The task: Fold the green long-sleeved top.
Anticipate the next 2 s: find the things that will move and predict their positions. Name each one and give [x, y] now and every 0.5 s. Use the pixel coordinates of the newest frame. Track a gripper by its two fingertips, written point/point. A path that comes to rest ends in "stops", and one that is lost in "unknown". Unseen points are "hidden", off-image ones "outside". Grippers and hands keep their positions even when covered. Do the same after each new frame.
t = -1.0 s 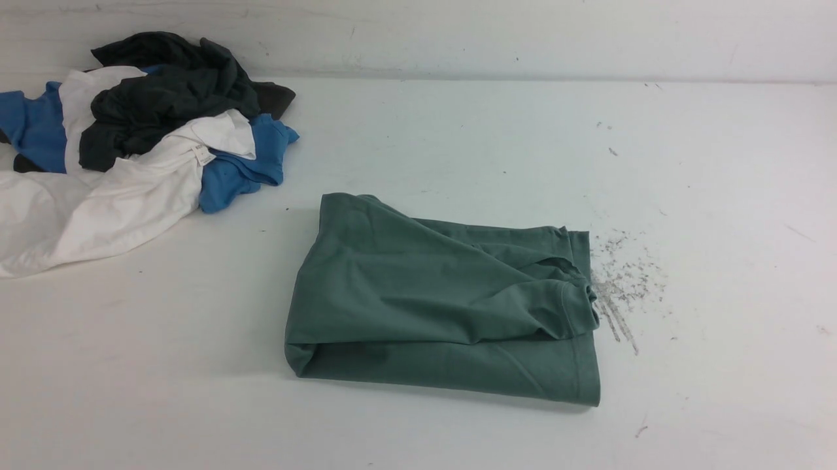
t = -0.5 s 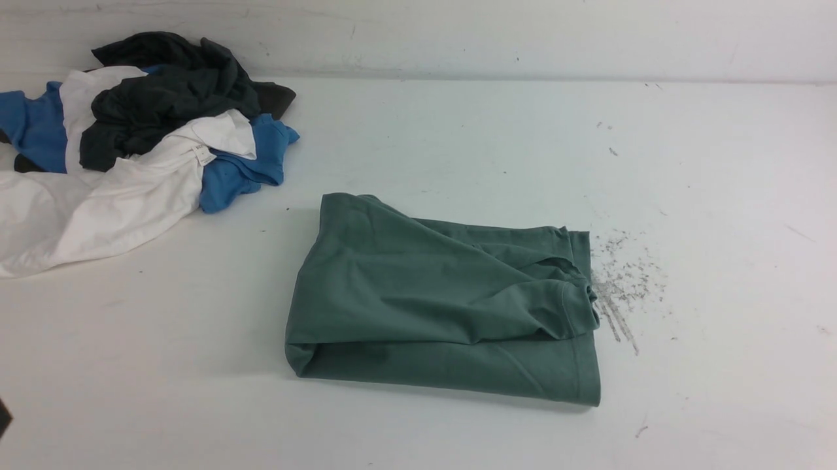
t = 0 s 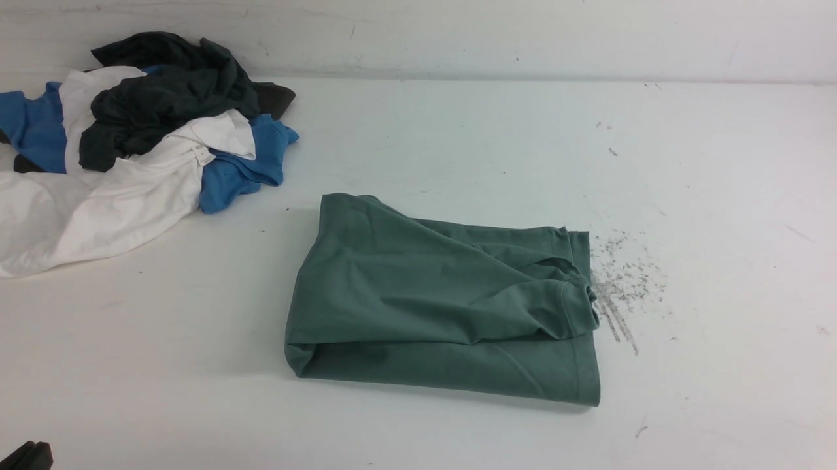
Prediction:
robot's left gripper: [47, 459]/[47, 459] [23, 468]/[23, 468] stops

